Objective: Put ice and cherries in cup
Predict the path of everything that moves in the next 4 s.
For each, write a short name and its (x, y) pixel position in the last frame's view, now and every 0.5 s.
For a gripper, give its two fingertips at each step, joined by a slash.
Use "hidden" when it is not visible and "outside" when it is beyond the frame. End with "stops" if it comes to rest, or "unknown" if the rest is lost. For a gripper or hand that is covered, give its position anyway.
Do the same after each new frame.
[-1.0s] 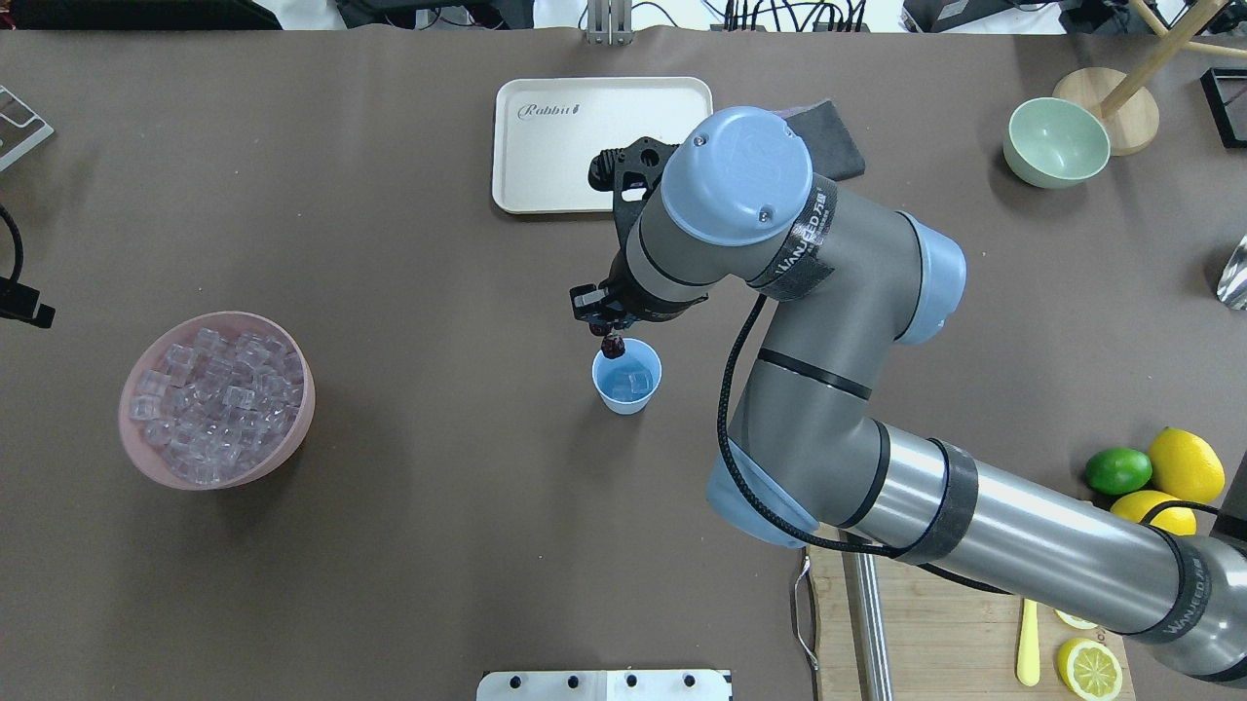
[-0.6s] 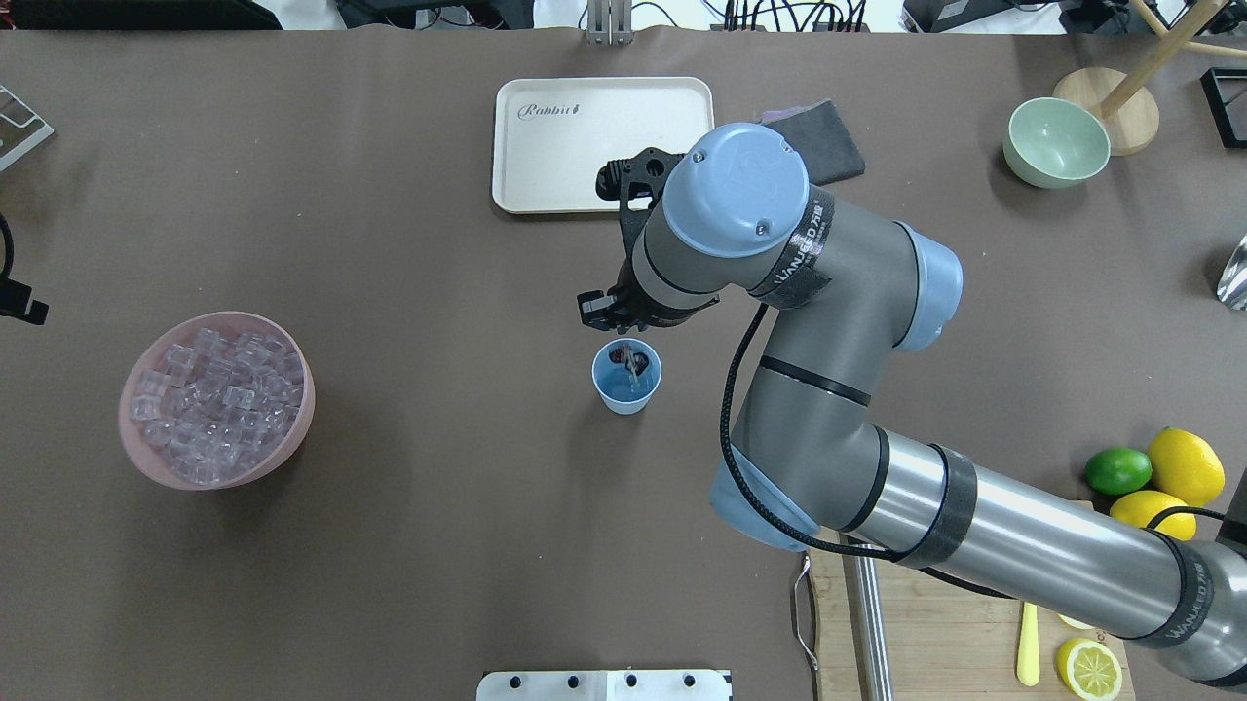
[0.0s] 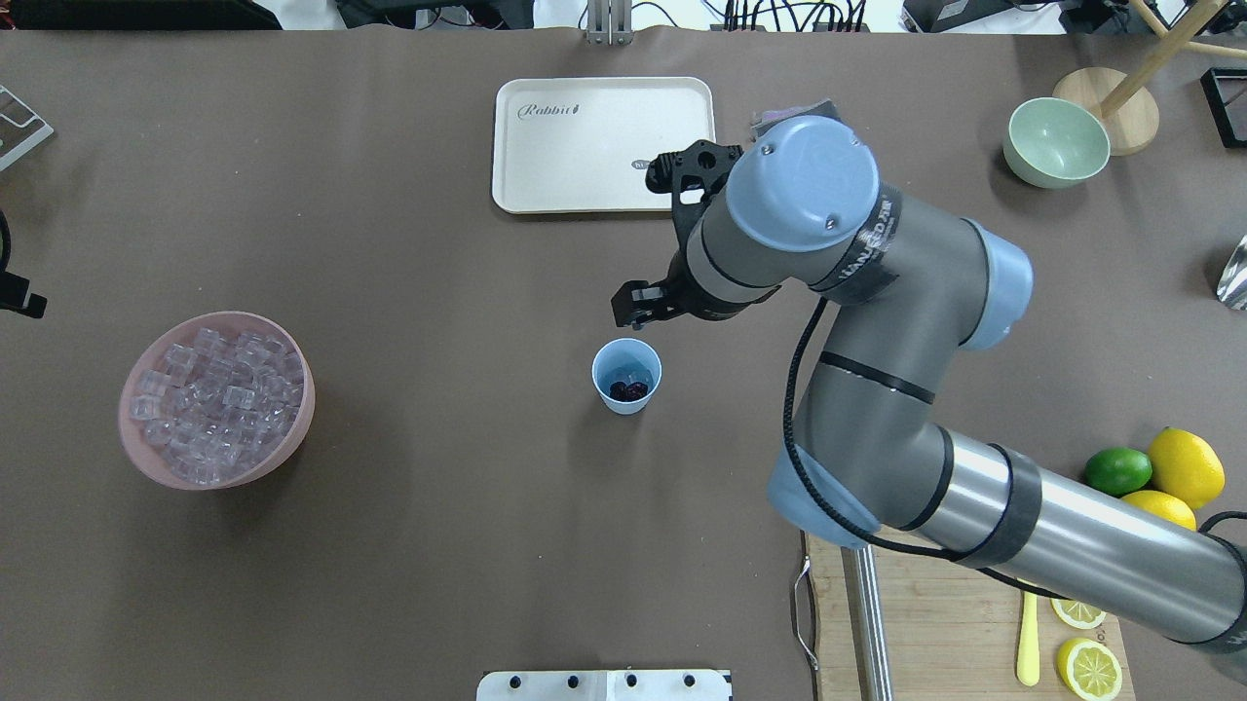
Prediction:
robot's left gripper: outside/(36, 309) outside outside outside outside outside outside outside outside
robot's right gripper: (640, 319)/(711, 306) (855, 257)/(930, 229) (1111, 246)/(1179, 210) outside outside outside outside outside outside

